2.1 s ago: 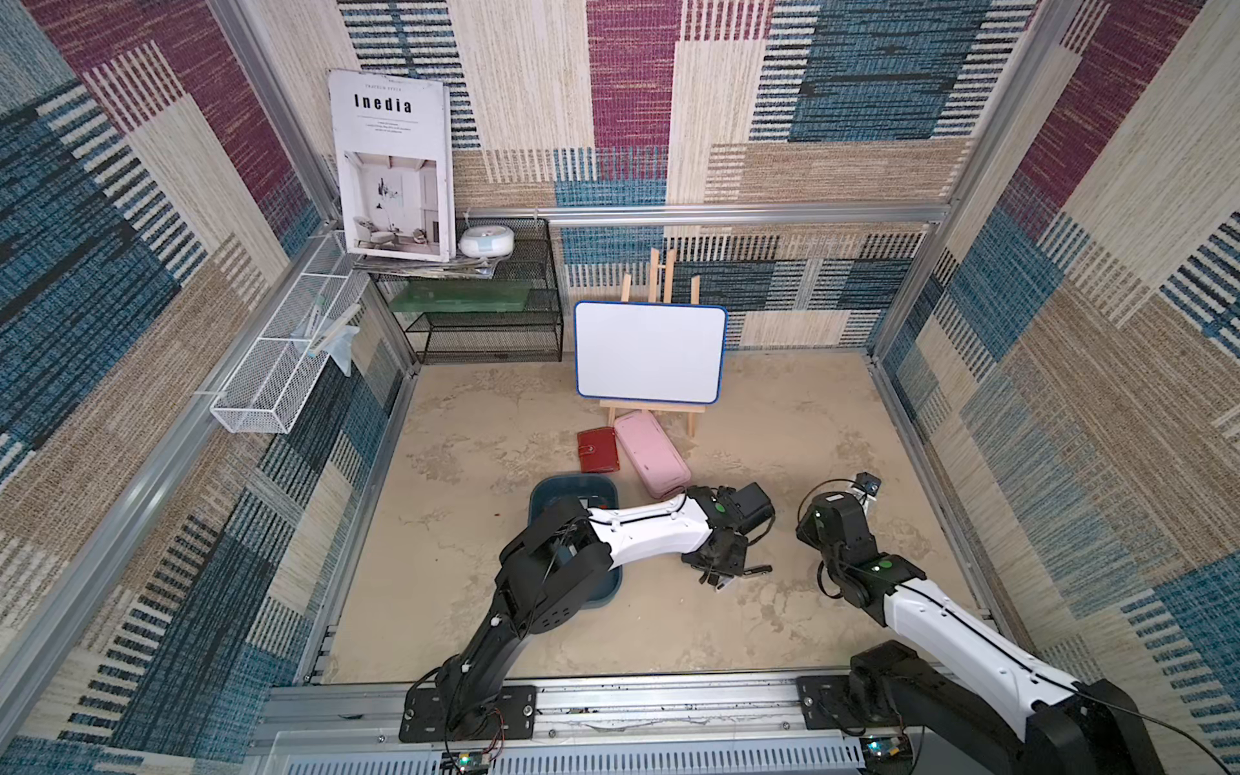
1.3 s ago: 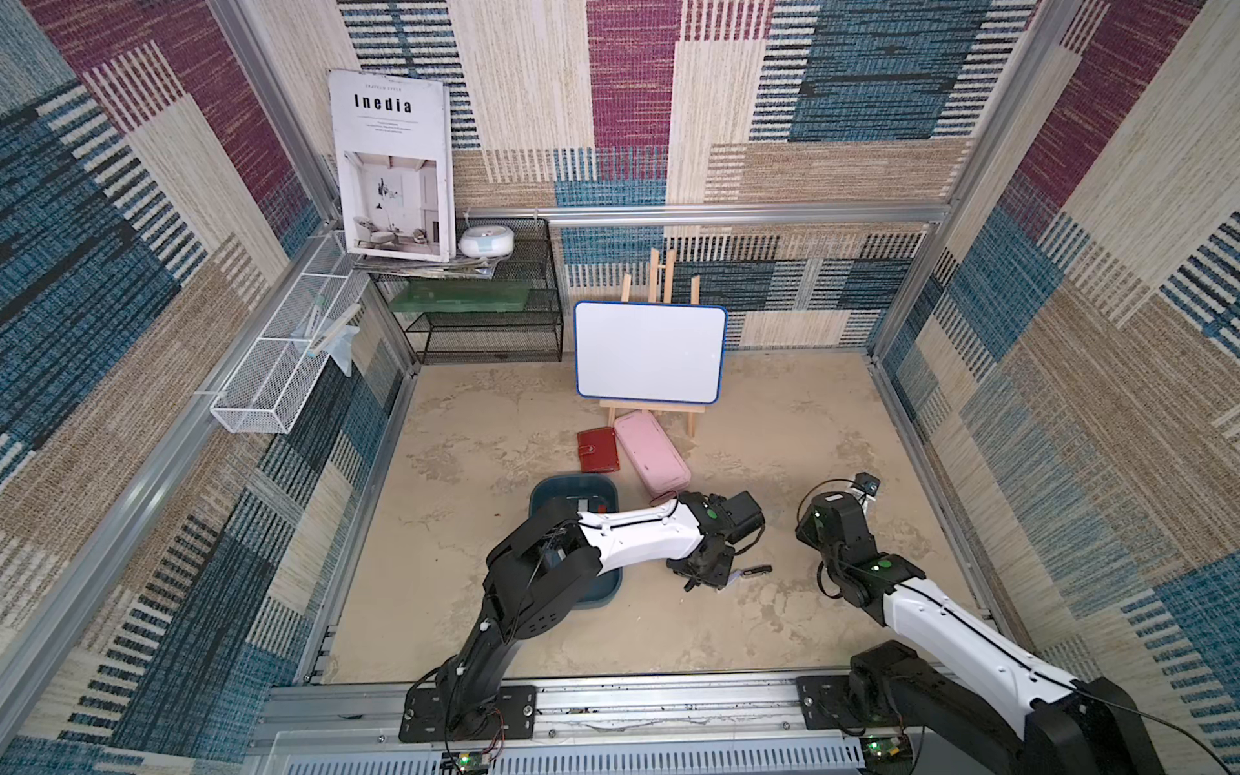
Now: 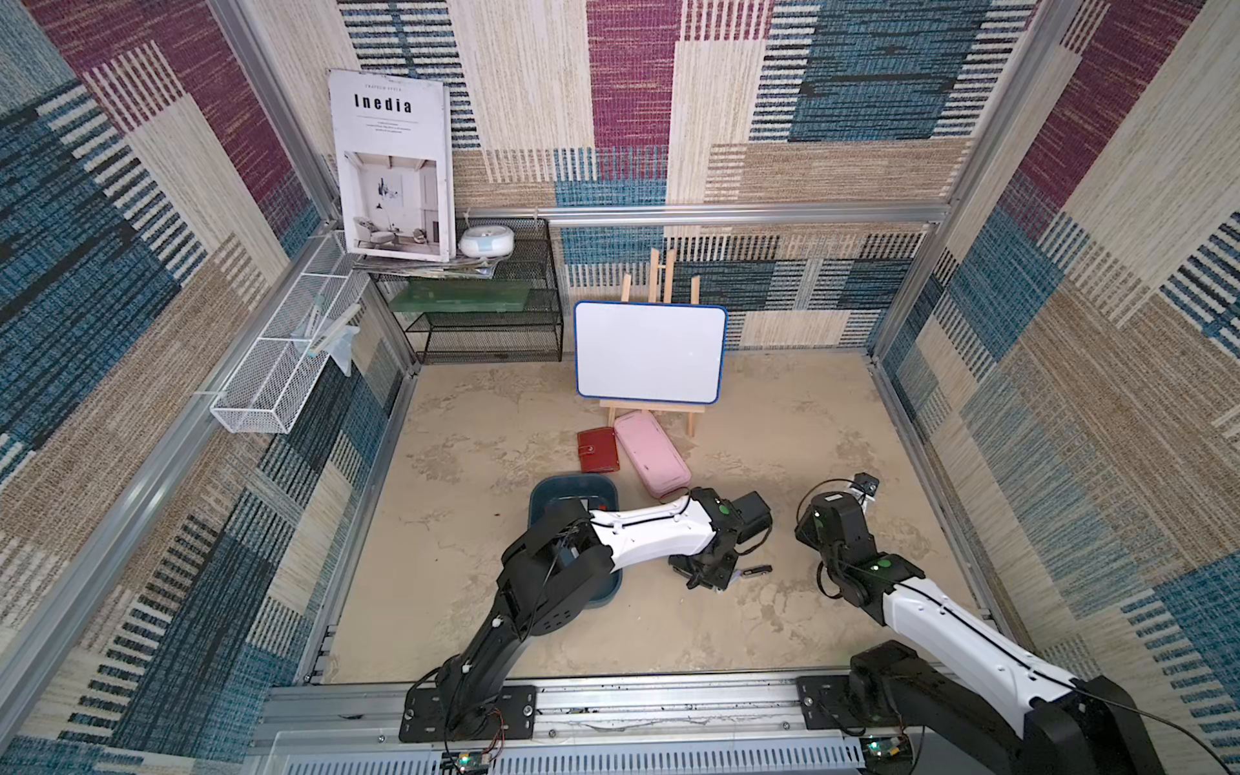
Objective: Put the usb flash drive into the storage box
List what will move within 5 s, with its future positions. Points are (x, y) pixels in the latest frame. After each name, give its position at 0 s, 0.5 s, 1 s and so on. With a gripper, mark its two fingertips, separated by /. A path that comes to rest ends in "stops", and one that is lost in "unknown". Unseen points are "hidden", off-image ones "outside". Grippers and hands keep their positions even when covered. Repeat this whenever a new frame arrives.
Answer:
wide black usb flash drive: (696, 581) (682, 573) (579, 562) (568, 566) stops
robot's left gripper: (694, 577)/(701, 580) (692, 559)/(701, 563) (590, 537)/(600, 538) (568, 560)/(577, 560) (563, 565)/(575, 565) (564, 541)/(584, 540) (535, 544)/(561, 546) stops
robot's right gripper: (809, 508)/(835, 522) (808, 508)/(834, 521) (807, 506)/(833, 520) (807, 506)/(833, 520) (807, 507)/(833, 520) (806, 507)/(833, 521) (784, 494)/(810, 506) (752, 563)/(775, 574) (747, 564)/(770, 578) (746, 559)/(763, 569) (754, 567)/(760, 570)

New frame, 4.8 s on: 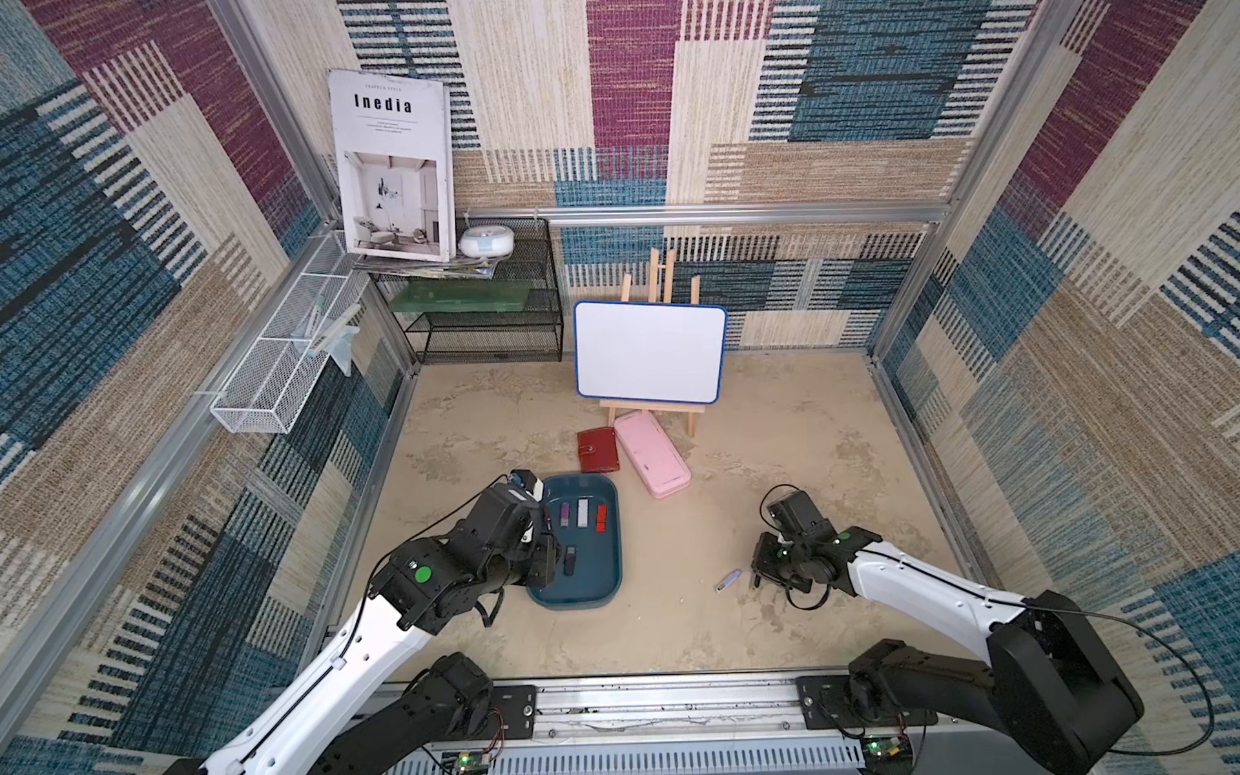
slim black usb flash drive: (756, 575) (743, 551) (666, 538) (606, 533) (596, 540) (585, 546) (583, 549) (587, 551) (589, 552) hidden hidden
robot's left gripper: (533, 548)/(560, 550) (531, 547)/(558, 549) (521, 544)/(549, 545) (514, 541)/(542, 541) (516, 542)/(544, 541) (516, 542)/(544, 542) (516, 542)/(545, 542) (523, 544)/(551, 545) (605, 556)/(629, 566) (705, 556)/(727, 571) (719, 570)/(737, 584)
robot's right gripper: (753, 565)/(760, 569) (746, 541)/(752, 542) (639, 513)/(644, 514) (586, 537)/(592, 536) (585, 550)/(591, 550) (570, 547)/(581, 547) (566, 543)/(587, 542) (608, 509)/(628, 509) (753, 479)/(779, 487) (799, 498)/(825, 511) (804, 500)/(830, 515)

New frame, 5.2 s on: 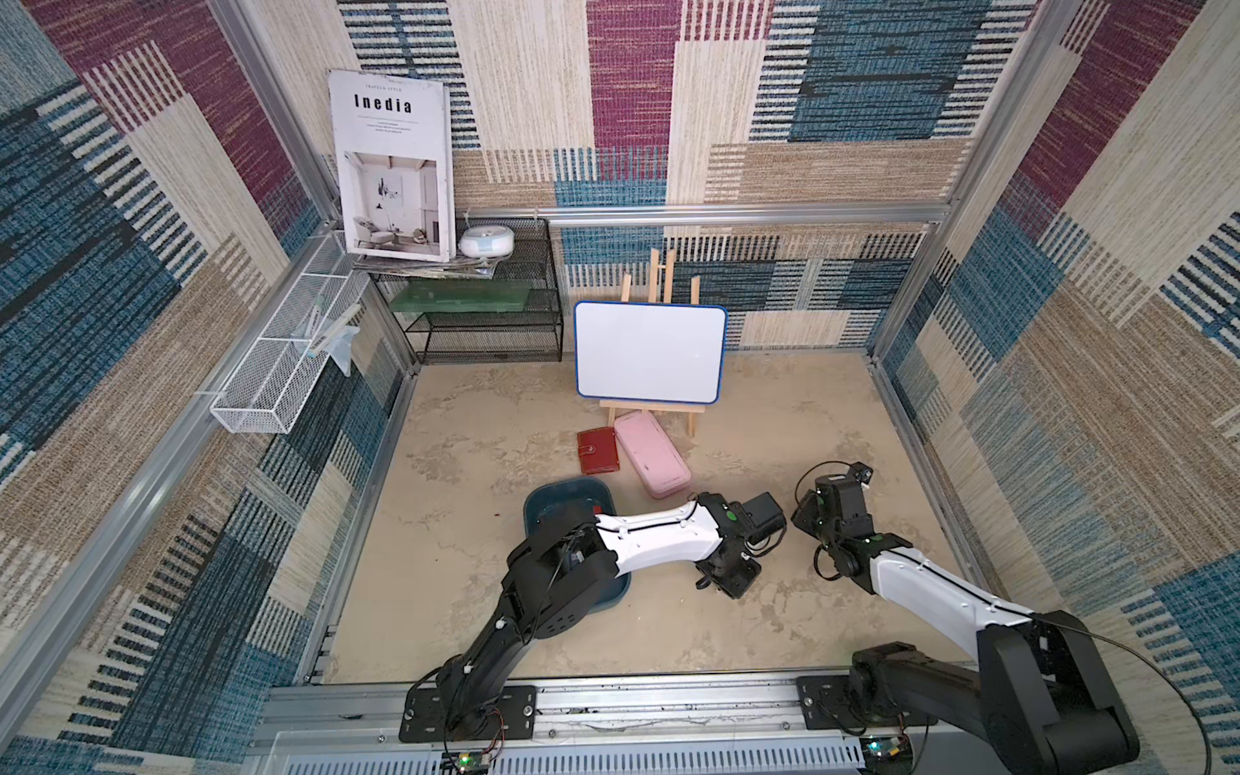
robot's left gripper: (722, 576)/(738, 589) (729, 577)/(730, 579) (667, 531)/(672, 533) (590, 541)/(595, 540) (600, 544)/(605, 543) (599, 550)/(612, 546) (576, 516)/(605, 511) (466, 514)/(504, 505) (449, 509)/(486, 499) (484, 464)/(512, 464) (478, 460)/(524, 461)
robot's right gripper: (803, 501)/(828, 516) (800, 501)/(826, 516) (798, 502)/(823, 517) (795, 502)/(820, 516) (793, 503)/(818, 517) (792, 503)/(817, 517) (795, 496)/(820, 510) (811, 470)/(842, 479) (813, 457)/(845, 461) (822, 457)/(853, 459) (820, 448)/(853, 450)

